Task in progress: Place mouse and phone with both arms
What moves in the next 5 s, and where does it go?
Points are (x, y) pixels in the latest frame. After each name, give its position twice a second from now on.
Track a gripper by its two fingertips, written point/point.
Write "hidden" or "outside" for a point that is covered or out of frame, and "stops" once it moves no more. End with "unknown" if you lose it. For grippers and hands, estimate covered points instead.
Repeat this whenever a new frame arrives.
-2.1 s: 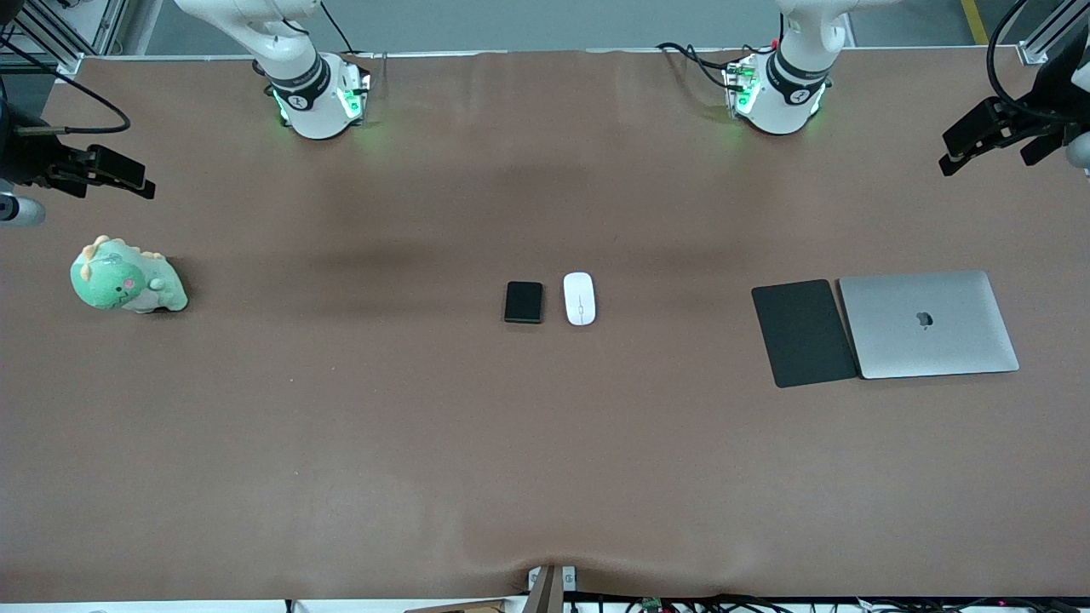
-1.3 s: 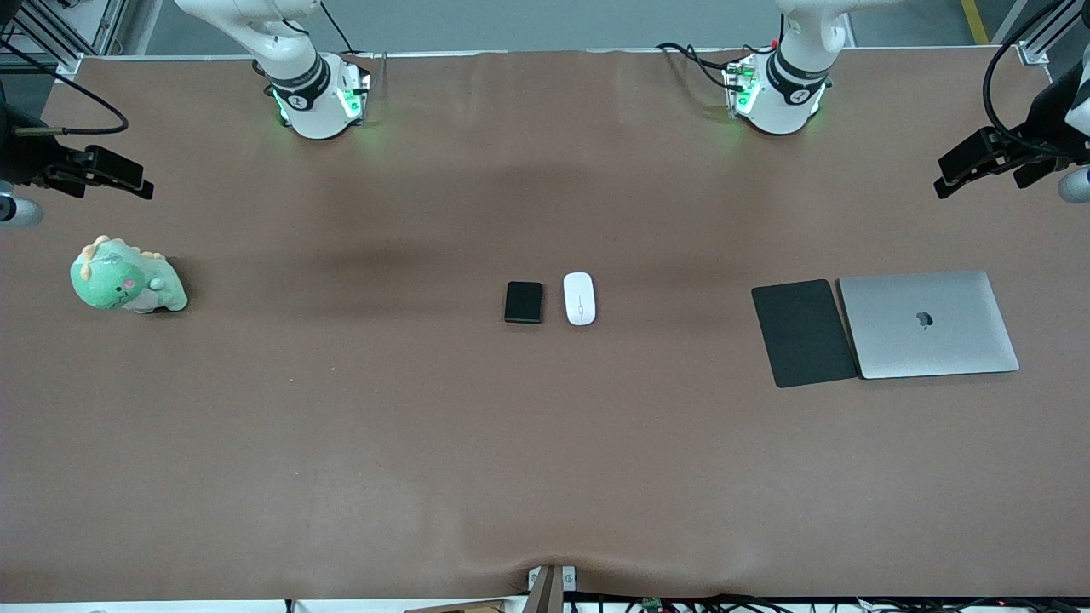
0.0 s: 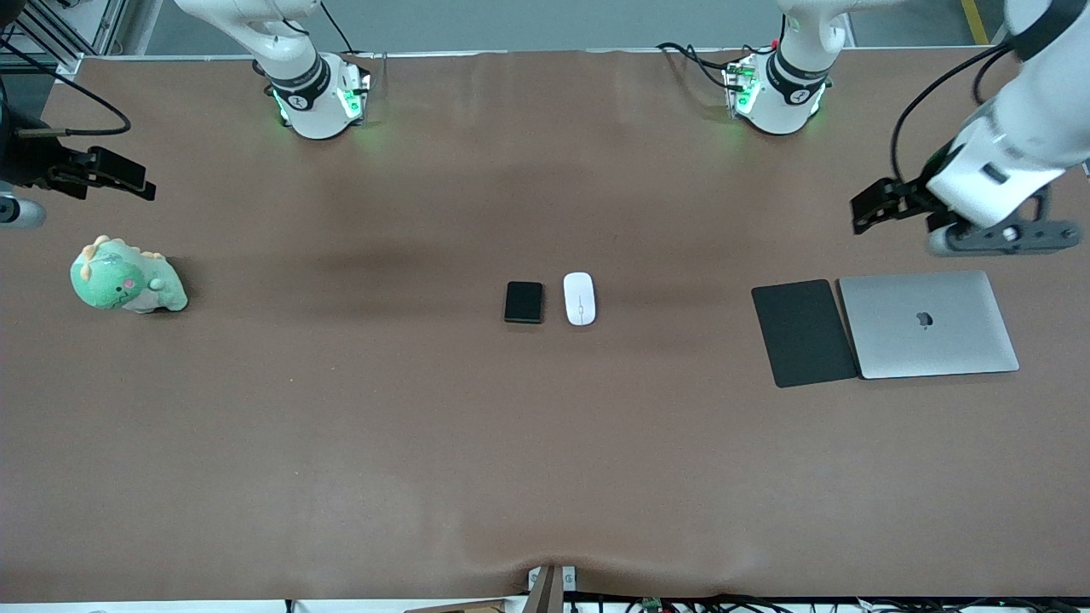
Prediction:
robot's left gripper: (855, 230)/(923, 228) (740, 262)/(798, 262) (665, 274)/(717, 276) (625, 281)/(674, 279) (610, 289)/(658, 286) (607, 293)/(654, 290) (602, 295)/(649, 292) (597, 298)/(643, 295) (596, 300)/(642, 297) (595, 300)/(641, 297) (576, 295)/(622, 291)
robot's right gripper: (90, 194)/(153, 195) (98, 204)/(160, 204) (132, 217)/(190, 217) (187, 228)/(244, 222) (216, 236)/(270, 234) (244, 249)/(297, 250) (266, 258)/(317, 260) (315, 264)/(366, 268) (368, 270)/(417, 275) (415, 279)/(462, 285) (464, 284)/(507, 292)

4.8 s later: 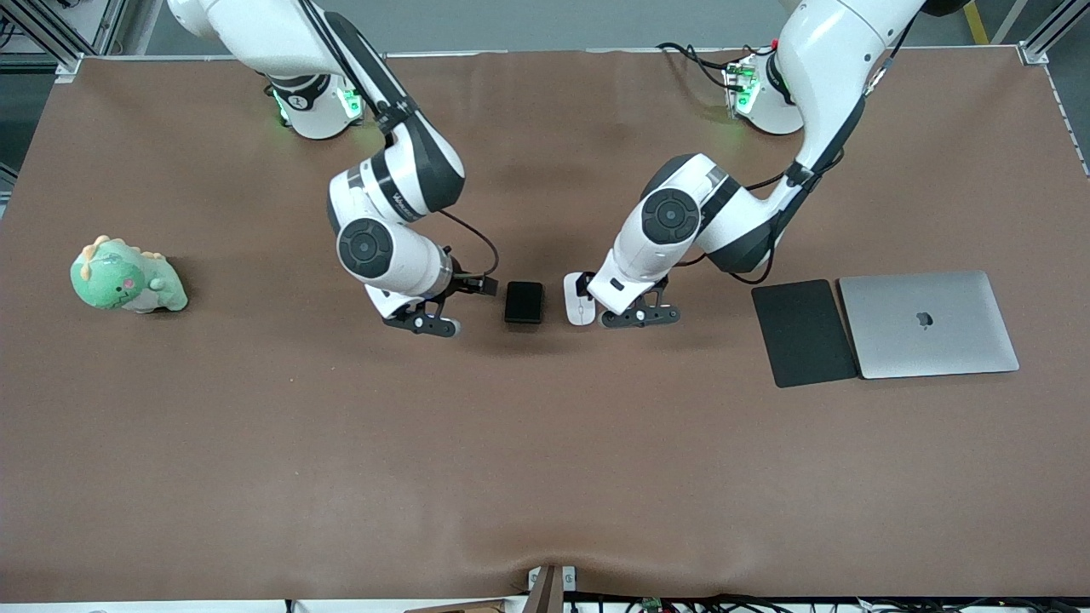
white computer mouse: (579, 298) (579, 298) (579, 298) (579, 298) (583, 301) hidden hidden (795, 315) (801, 318) (804, 324) (803, 327)
robot's left gripper: (588, 296)/(634, 292) (567, 298)/(611, 293) (564, 300)/(606, 295) (558, 294)/(599, 289) (567, 297)/(594, 294) (620, 317)/(649, 311) (709, 312)/(740, 305) (764, 312)/(794, 307) (795, 316)/(823, 312) (789, 322)/(817, 319) (789, 336)/(833, 332)
robot's right gripper: (444, 281)/(489, 288) (482, 290)/(523, 299) (480, 297)/(521, 306) (419, 291)/(462, 301) (401, 288)/(445, 298) (400, 288)/(444, 298) (411, 289)/(455, 298) (458, 289)/(501, 298) (502, 289)/(543, 300) (503, 295)/(544, 303) (508, 300)/(545, 306)

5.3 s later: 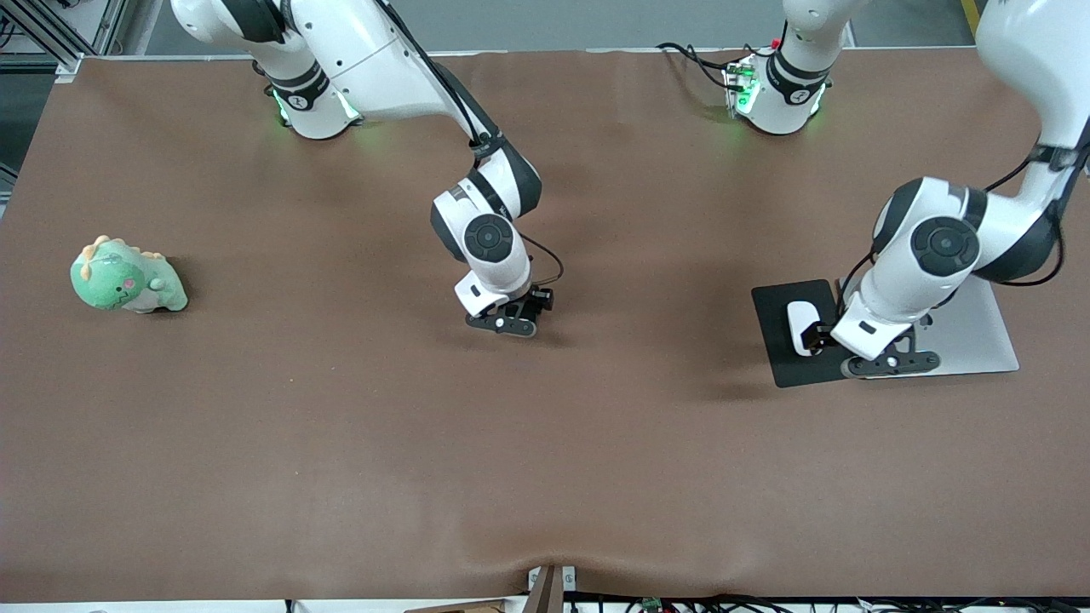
small black phone: (519, 303) (470, 303) (409, 295) (364, 290) (322, 295) (283, 300) (255, 298) stops
robot's left gripper: (815, 350)/(867, 345) (873, 314)/(940, 302) (914, 263)/(990, 257) (967, 221)/(1046, 219) (948, 206)/(1024, 205) (960, 195)/(1038, 193) (945, 200)/(1022, 200) (930, 209)/(1005, 209) stops
robot's right gripper: (504, 302)/(539, 307) (454, 298)/(491, 306) (391, 288)/(429, 296) (346, 286)/(384, 291) (303, 295)/(341, 297) (265, 300)/(301, 300) (230, 298)/(265, 299) (232, 294)/(266, 296) (233, 293)/(272, 296) (215, 290)/(257, 293) (175, 277)/(224, 278)

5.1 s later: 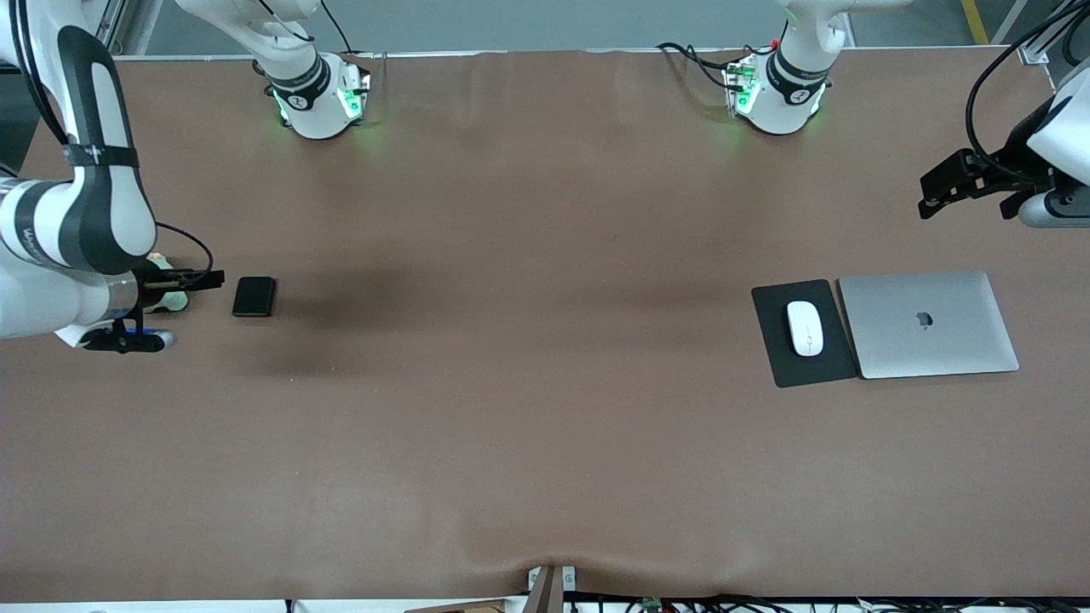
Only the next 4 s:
robot's right gripper: (172, 275)/(221, 275) (154, 255)/(207, 254) (99, 254)/(157, 255) (64, 235)/(117, 224) (61, 191)/(129, 177) (58, 164)/(130, 153) (61, 173)/(131, 164) (52, 175)/(122, 169) (51, 178)/(122, 171)

